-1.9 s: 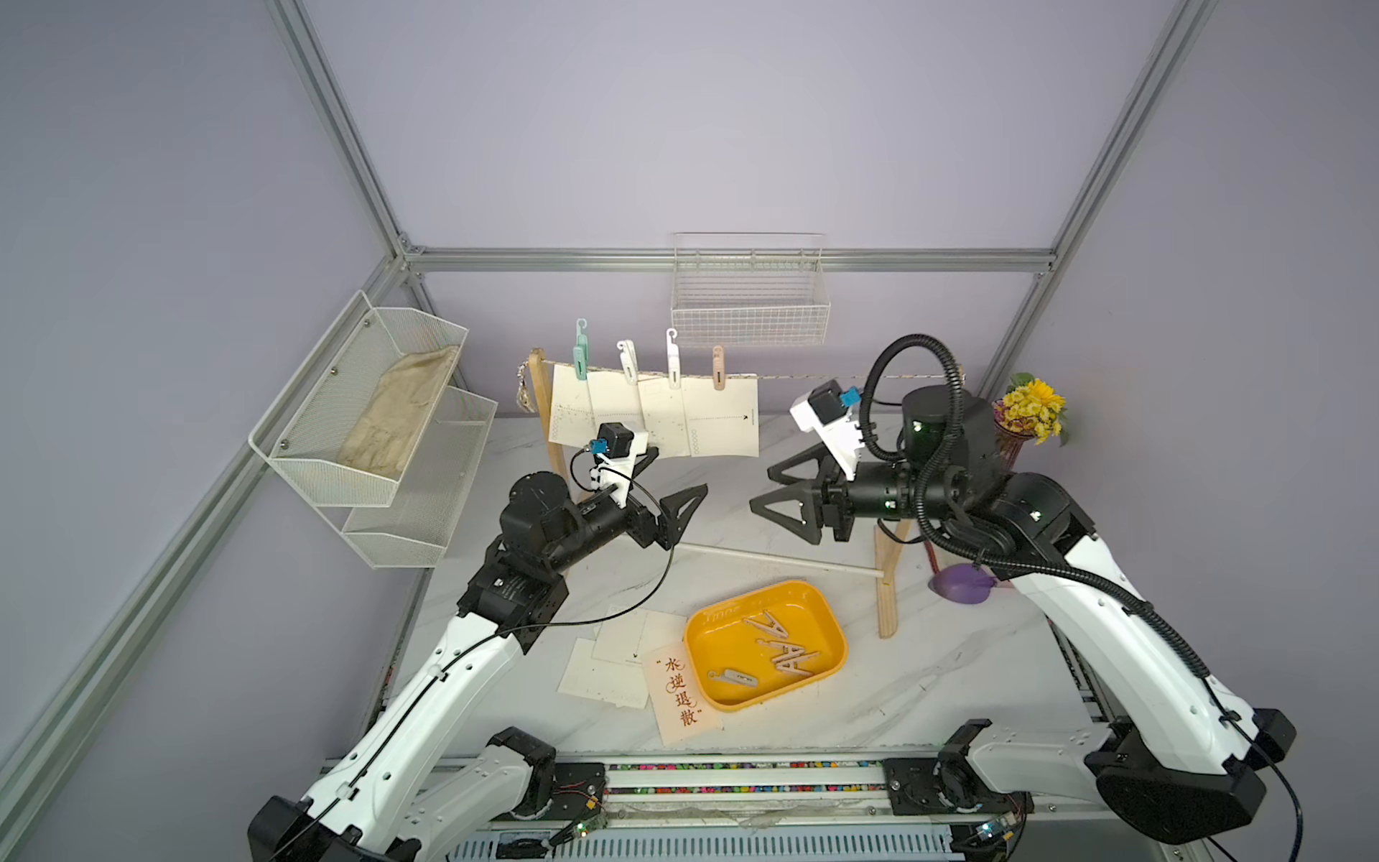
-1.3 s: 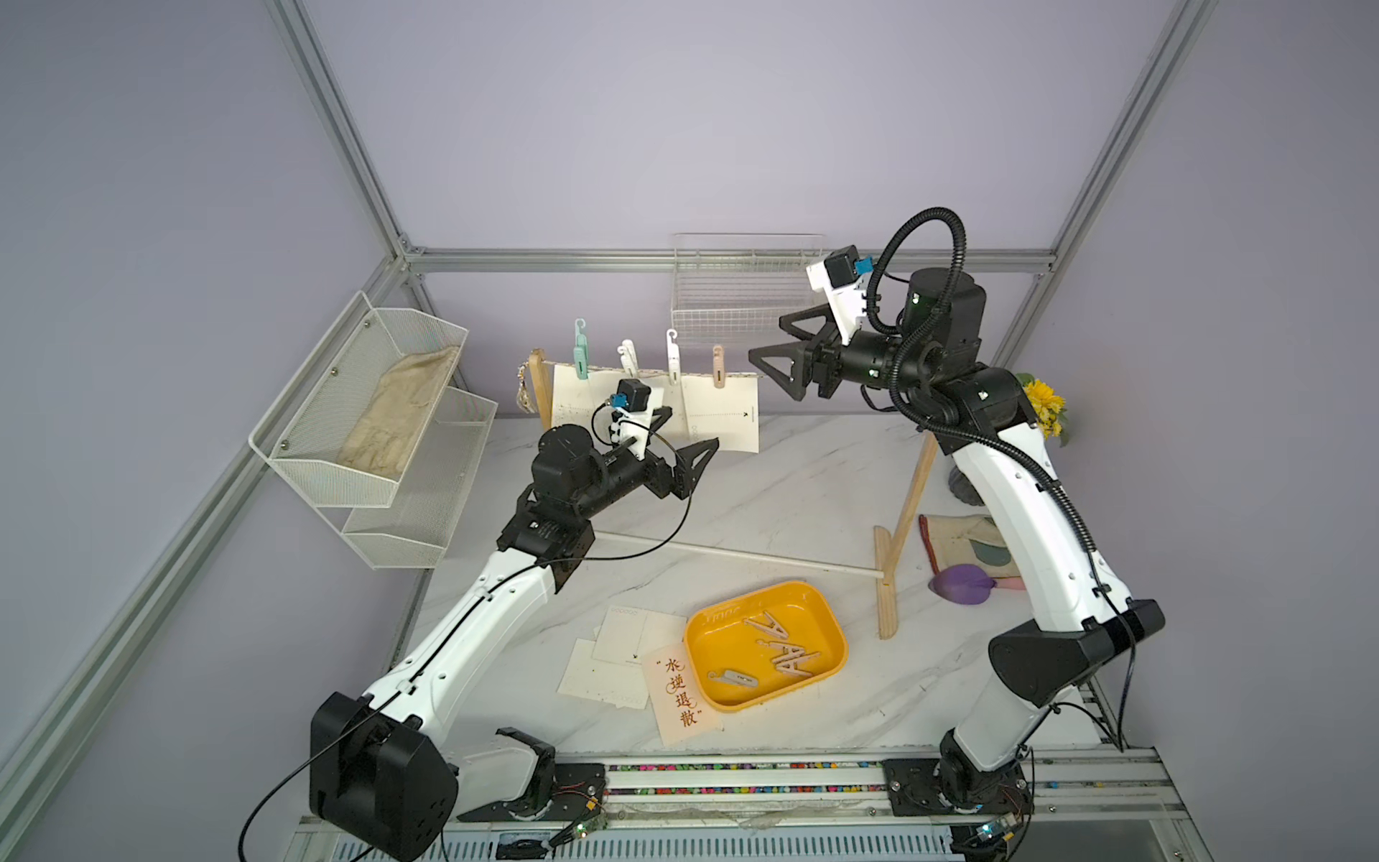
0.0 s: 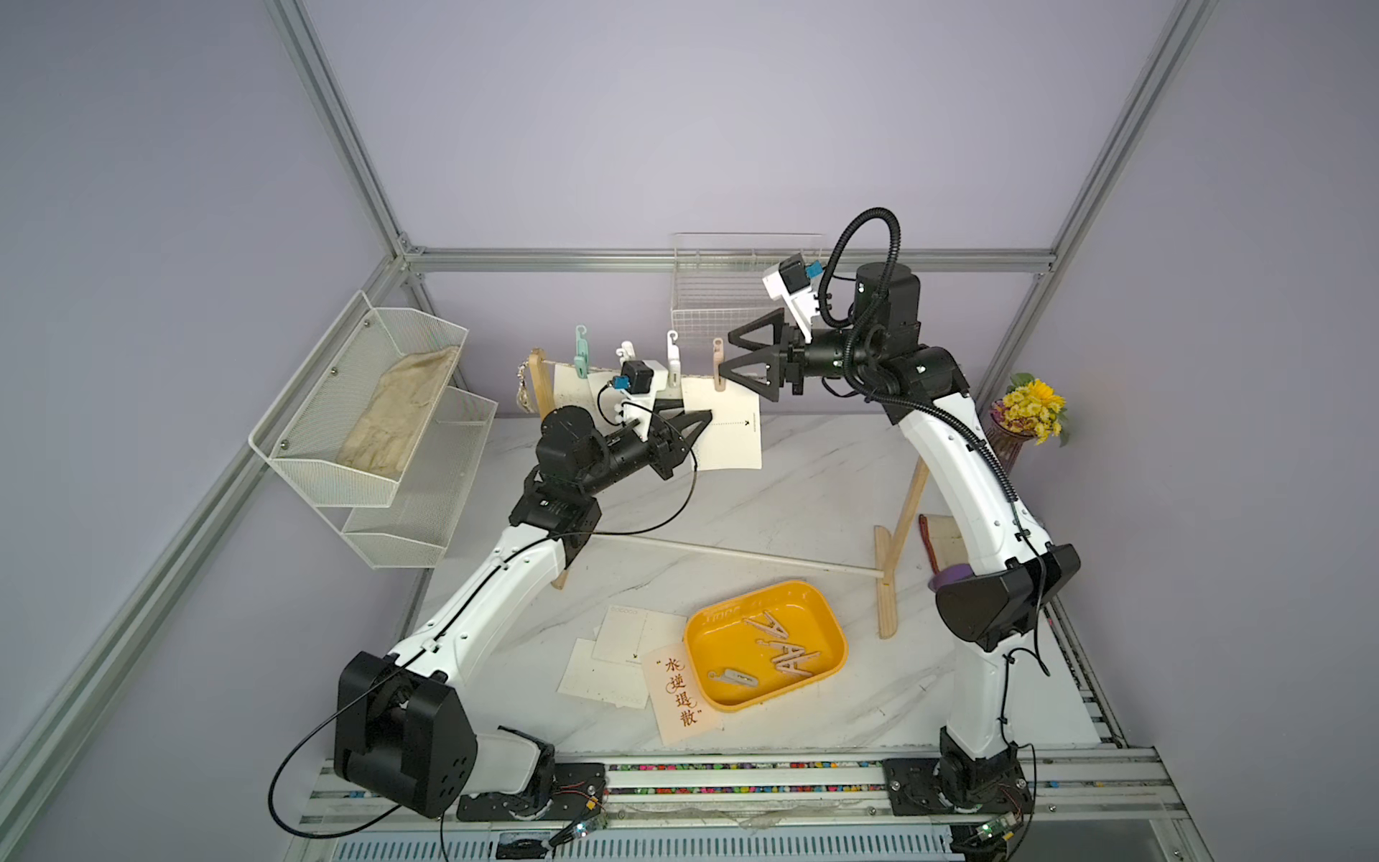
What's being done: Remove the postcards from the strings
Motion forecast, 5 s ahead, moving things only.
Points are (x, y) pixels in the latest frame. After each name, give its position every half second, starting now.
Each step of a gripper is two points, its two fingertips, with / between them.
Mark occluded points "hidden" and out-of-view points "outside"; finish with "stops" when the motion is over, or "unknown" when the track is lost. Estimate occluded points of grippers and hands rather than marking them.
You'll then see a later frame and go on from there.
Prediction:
cream postcard: (722, 425) (717, 418) (717, 418) (723, 425) (733, 446) (664, 483) (613, 582) (609, 630) (607, 649) stops
pink clothespin: (717, 364) (717, 364) (721, 364) (725, 350) (738, 325) (779, 390) (755, 532) (747, 626) (744, 631) (737, 637) (730, 643)
robot's left gripper: (697, 404)/(710, 415) (701, 406)/(704, 408) (704, 409)/(705, 411) (707, 414)/(708, 415) (716, 437)/(717, 438) (653, 474)/(655, 474) (595, 576)/(596, 575) (597, 614)/(599, 613) (598, 630)/(600, 629) (594, 645)/(600, 641) (580, 622)/(609, 605)
robot's right gripper: (719, 370)/(727, 340) (698, 377)/(702, 356) (698, 374)/(701, 361) (700, 361)/(703, 352) (712, 324)/(718, 314) (748, 380)/(754, 368) (724, 552)/(729, 543) (737, 624)/(745, 617) (739, 619)/(756, 604) stops

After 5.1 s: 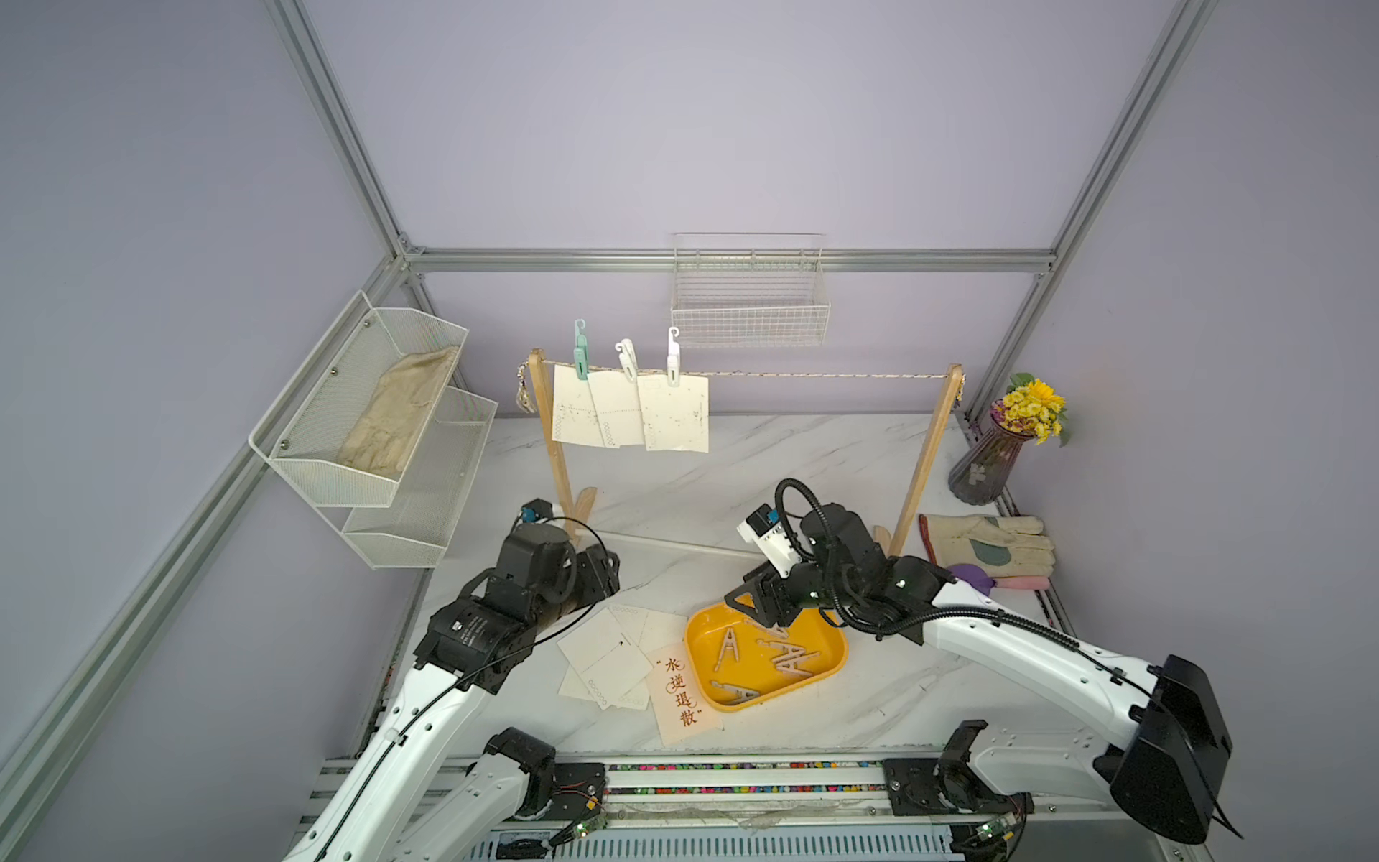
cream postcard: (674, 414) (674, 414) (674, 413) (674, 413) (674, 421) (672, 428) (672, 426) (672, 424) (673, 425) (675, 438) (674, 468)
white clothespin: (672, 353) (672, 353) (672, 353) (672, 353) (675, 358) (678, 362) (677, 361) (676, 360) (675, 361) (679, 359) (699, 338)
robot's left gripper: (582, 574)/(618, 559) (633, 436)/(687, 467) (629, 401)/(682, 432) (645, 397)/(680, 420) (653, 400)/(668, 412) (654, 398)/(655, 399) (656, 397)/(657, 398) (655, 394)/(656, 395) (656, 394)/(657, 395) (660, 407)/(661, 407) (658, 434)/(659, 434)
robot's right gripper: (726, 600)/(744, 582) (694, 404)/(715, 375) (682, 363)/(702, 340) (675, 366)/(693, 338) (669, 374)/(685, 347) (660, 381)/(674, 359) (661, 373)/(669, 355) (661, 371)/(667, 354) (661, 367)/(664, 358) (663, 361)/(666, 354) (688, 325)/(694, 316)

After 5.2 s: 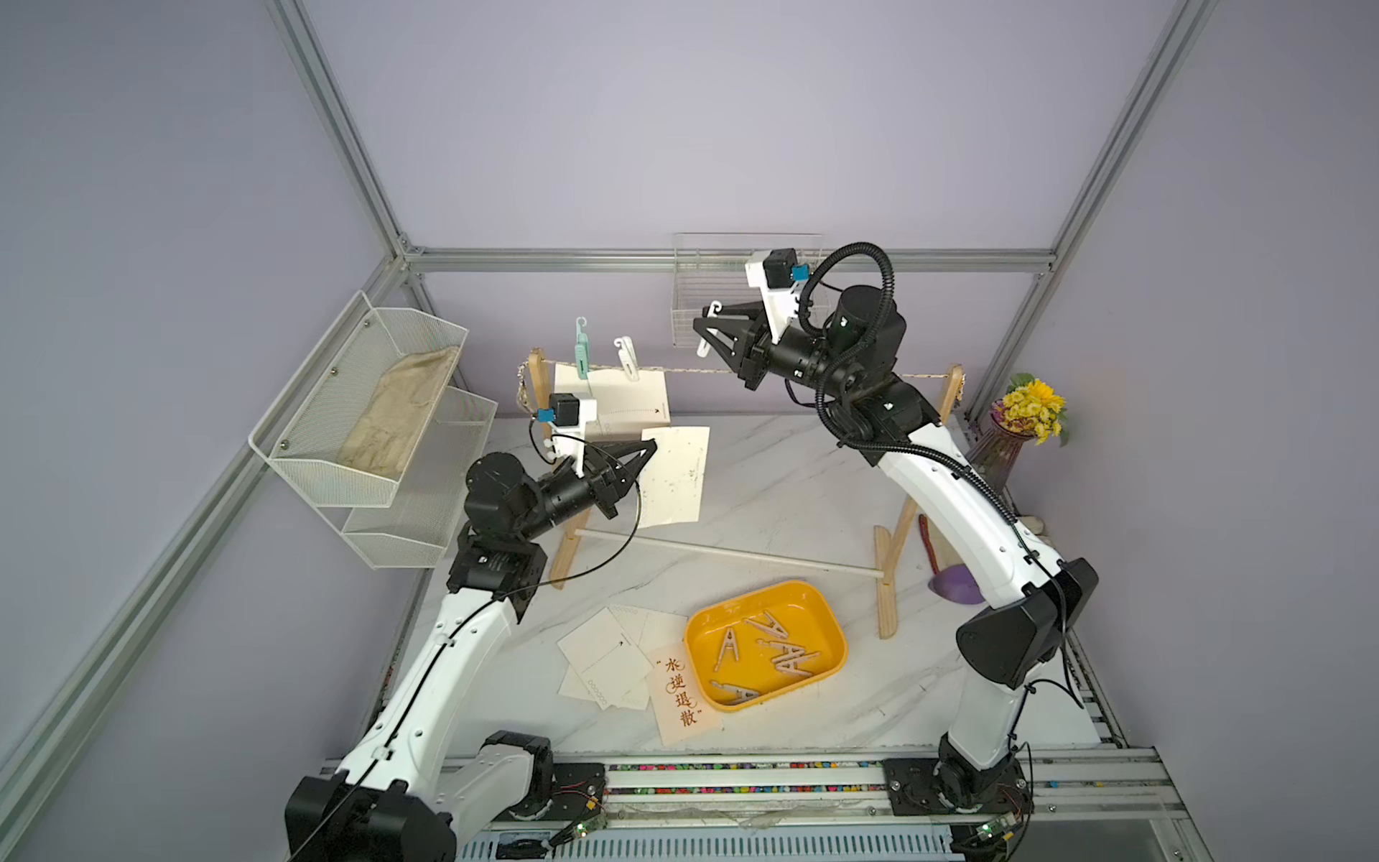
cream postcard: (672, 476) (629, 528) (625, 631) (624, 639) (623, 646) (635, 649) stops
white clothespin: (709, 328) (752, 435) (741, 588) (743, 614) (746, 639) stops
robot's left gripper: (653, 444)/(654, 445) (606, 494)/(607, 494) (606, 590)/(608, 589) (616, 604)/(617, 603) (615, 608)/(619, 606) (612, 613)/(615, 611) (586, 532)/(629, 527) (573, 412)/(632, 428) (566, 396)/(619, 413) (587, 386)/(620, 404) (603, 391)/(615, 398)
robot's right gripper: (696, 322)/(704, 312) (739, 429)/(744, 420) (728, 584)/(733, 577) (732, 631)/(738, 625) (734, 637)/(747, 623) (735, 632)/(749, 617) (706, 586)/(723, 562) (628, 406)/(649, 370) (641, 364)/(658, 334) (633, 371)/(646, 340) (629, 374)/(641, 346)

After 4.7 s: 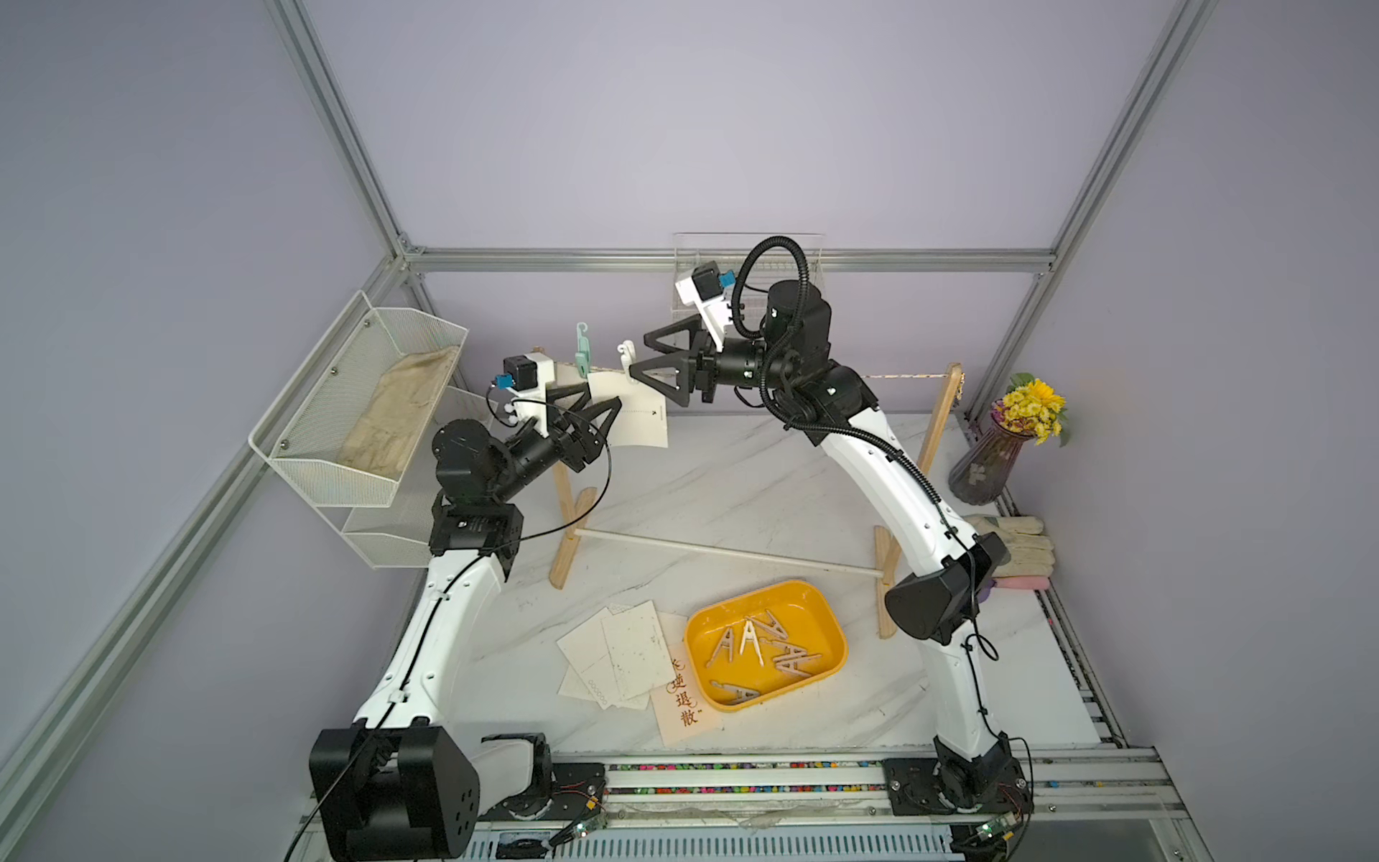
cream postcard: (629, 409) (637, 420) (636, 420) (639, 420) (641, 423) (649, 435) (659, 455) (661, 457) (655, 479) (623, 565) (633, 649)
white clothespin: (627, 360) (626, 357) (626, 357) (623, 358) (618, 355) (616, 351) (618, 334) (627, 321) (681, 330) (726, 479) (737, 554)
robot's left gripper: (594, 387)/(618, 402) (607, 392)/(612, 395) (611, 392)/(612, 393) (610, 391)/(612, 391) (611, 390)/(612, 390) (618, 408)/(619, 408) (634, 428)/(635, 429) (635, 434)/(636, 434) (625, 454)/(627, 454) (592, 541)/(594, 540) (597, 619)/(599, 618)
robot's right gripper: (630, 371)/(643, 342) (629, 376)/(640, 347) (618, 382)/(628, 355) (610, 379)/(616, 359) (609, 368)/(613, 357) (607, 364)/(612, 354) (611, 345)/(618, 335) (619, 334)/(626, 322) (670, 346)/(678, 332) (719, 493)/(725, 483) (732, 567)/(740, 560)

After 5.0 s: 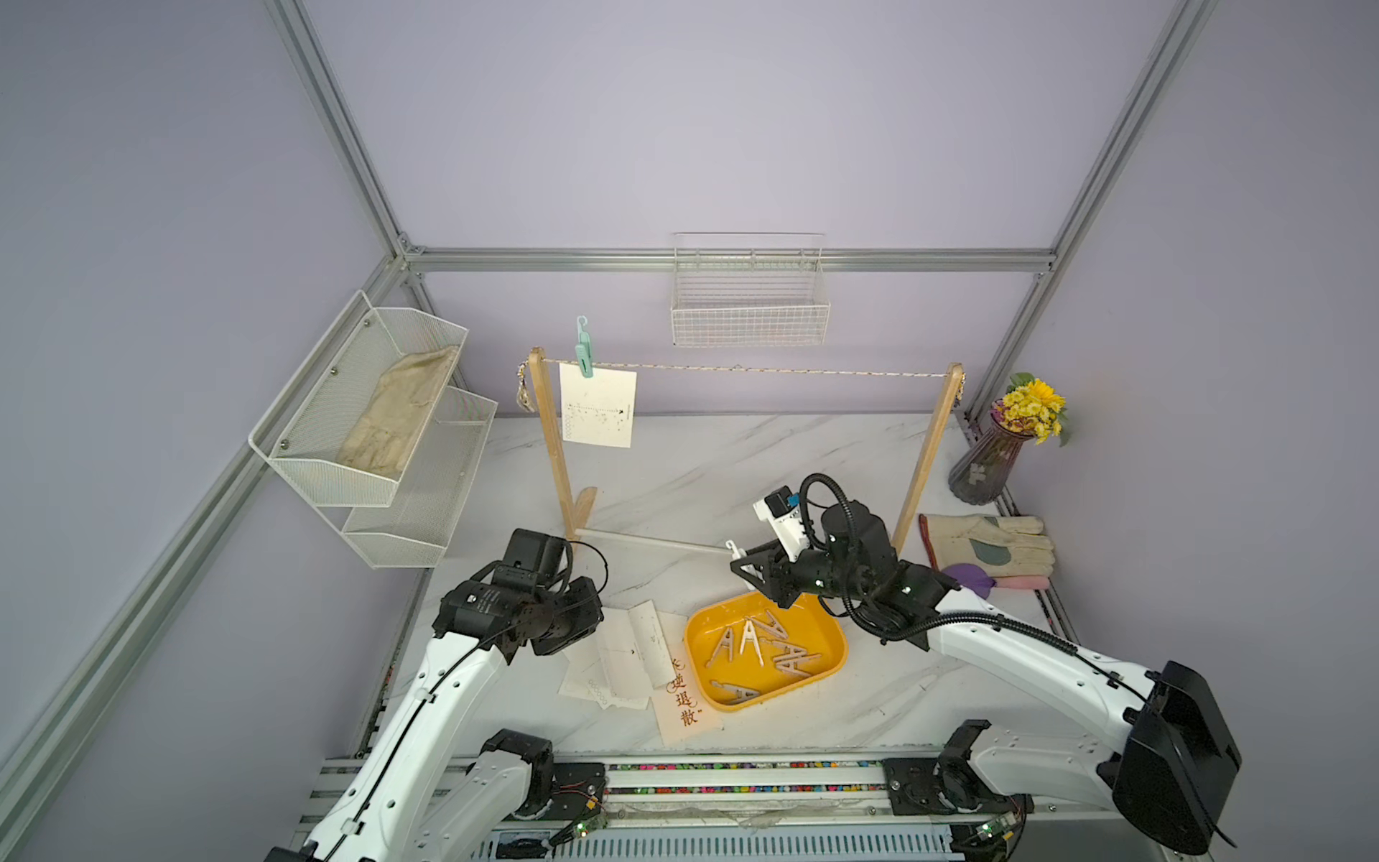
white clothespin: (737, 554) (737, 618) (733, 633) (728, 647) (724, 662) stops
robot's left gripper: (597, 619)/(599, 618) (622, 624)/(624, 623) (622, 631)/(624, 630) (616, 636)/(618, 635) (617, 627)/(619, 626) (609, 630)/(623, 623) (570, 556)/(610, 545) (552, 438)/(609, 442) (546, 335)/(615, 369) (516, 277)/(558, 326) (550, 283)/(556, 321)
robot's right gripper: (732, 567)/(740, 560) (734, 630)/(742, 623) (732, 637)/(750, 624) (732, 634)/(751, 620) (730, 630)/(749, 616) (729, 628)/(748, 613) (710, 591)/(729, 574) (621, 447)/(636, 417) (639, 460)/(654, 436) (651, 486)/(660, 463) (638, 497)/(646, 479)

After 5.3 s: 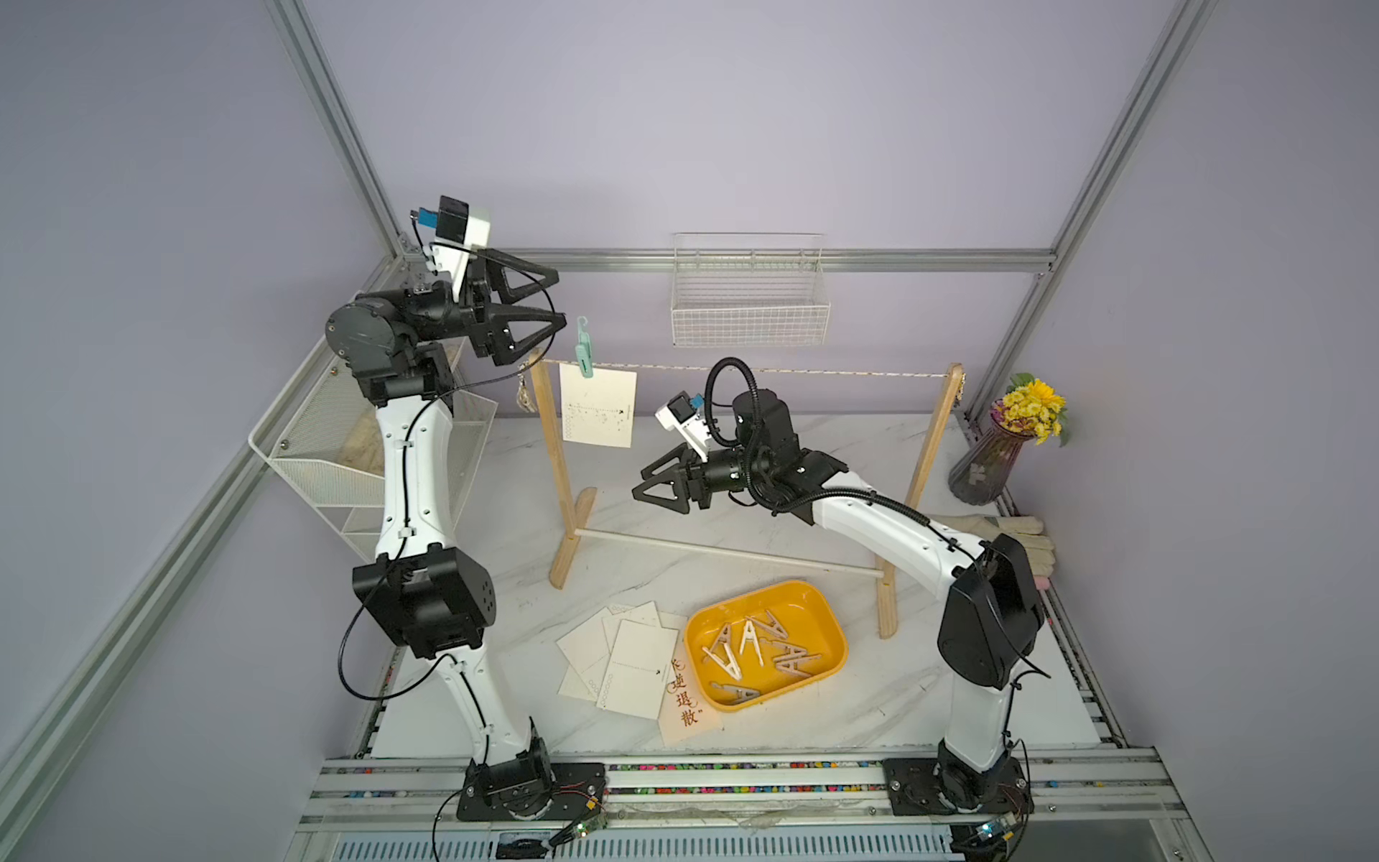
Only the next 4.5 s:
robot's left gripper: (557, 278)/(563, 320) (579, 307)/(581, 335) (579, 316)/(582, 350) (578, 312)/(581, 352) (580, 320)/(583, 356) stops
robot's right gripper: (634, 494)/(642, 477) (635, 499)/(643, 482) (634, 498)/(643, 481) (633, 497)/(642, 482) (631, 488)/(641, 472) (630, 481)/(641, 466) (629, 474)/(641, 459) (632, 458)/(649, 439) (616, 431)/(628, 413) (617, 426)/(621, 419)

